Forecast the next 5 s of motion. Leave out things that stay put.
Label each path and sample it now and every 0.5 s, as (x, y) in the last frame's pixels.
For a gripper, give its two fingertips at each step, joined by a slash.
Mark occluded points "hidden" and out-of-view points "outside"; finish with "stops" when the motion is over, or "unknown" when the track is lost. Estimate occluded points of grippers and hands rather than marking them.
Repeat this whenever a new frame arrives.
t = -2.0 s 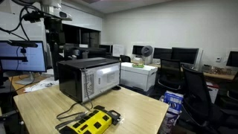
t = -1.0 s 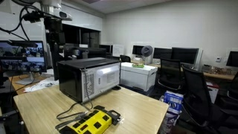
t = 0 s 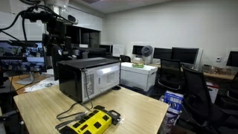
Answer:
gripper: (63, 59)/(50, 56) (58, 67)/(36, 62) (54, 75)/(26, 70) (57, 78)/(30, 75) (62, 88)/(34, 89) (74, 98)/(54, 104) (76, 107)/(60, 116) (80, 110)/(67, 119) (85, 110)/(75, 119) (85, 114)/(75, 123) (86, 117)/(81, 122)

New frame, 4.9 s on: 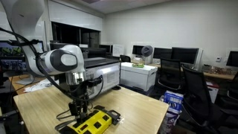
dark grey power plug: (81, 117) (80, 119) (87, 120) (101, 120) (104, 124) (104, 128) (101, 128) (99, 128) (97, 126) (96, 124) (96, 124)
gripper: (86, 117)/(80, 123) (85, 121)/(82, 124) (91, 124)/(87, 126) (106, 123)/(102, 126) (108, 130)/(103, 132) outside outside outside (116, 124)/(98, 129) (109, 116)/(92, 121) (101, 115)/(85, 120)

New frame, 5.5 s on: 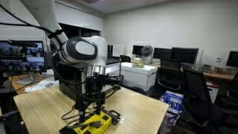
dark grey power plug: (96, 124) (96, 124) (96, 125) (94, 128) (93, 130) (91, 130) (88, 129) (87, 129) (87, 128) stops
gripper: (97, 115)/(82, 121) (97, 116)/(82, 122) (96, 121)/(81, 127) (95, 125)/(79, 131) (94, 128)/outside (94, 129)/(77, 133) (91, 133)/outside (97, 131)/outside (106, 121)/(88, 129) (99, 122)/(82, 130) (98, 126)/outside

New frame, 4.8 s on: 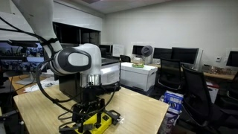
gripper: (98, 123)/(81, 132) (99, 131)/outside (99, 118)/(79, 130) (101, 112)/(86, 121) (103, 114)/(89, 122) (95, 119)/(80, 129) (90, 121)/(77, 133) (88, 121)/outside (90, 120)/(79, 133) (88, 128)/outside (88, 132)/outside

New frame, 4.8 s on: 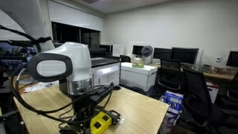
dark grey power plug: (87, 129) (90, 129) (98, 128) (99, 128) (98, 127) (97, 127) (97, 128) (97, 129) (97, 130) (98, 130) (100, 128)
gripper: (88, 132)/outside (92, 131)/outside (104, 133)/outside (106, 126)/outside (106, 120)/(95, 133) (99, 121)/outside (98, 121)/outside (98, 122)/(91, 132) (99, 128)/(96, 132) outside (100, 131)/(97, 133)

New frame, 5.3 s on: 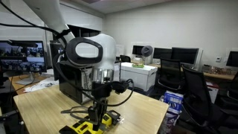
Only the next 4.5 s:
dark grey power plug: (101, 127) (96, 122) (89, 119) (95, 120) (93, 117) (87, 120) (84, 122) (82, 124) (81, 124) (83, 126)
gripper: (98, 128)/(96, 130) (92, 122)/(90, 125) (81, 117)/(81, 118) (91, 122)/(91, 123) (89, 118)/(89, 119) (81, 121)/(82, 122) (74, 124)/(76, 125) (74, 124)/(76, 125) (73, 124)/(76, 125) (76, 127)/(78, 128)

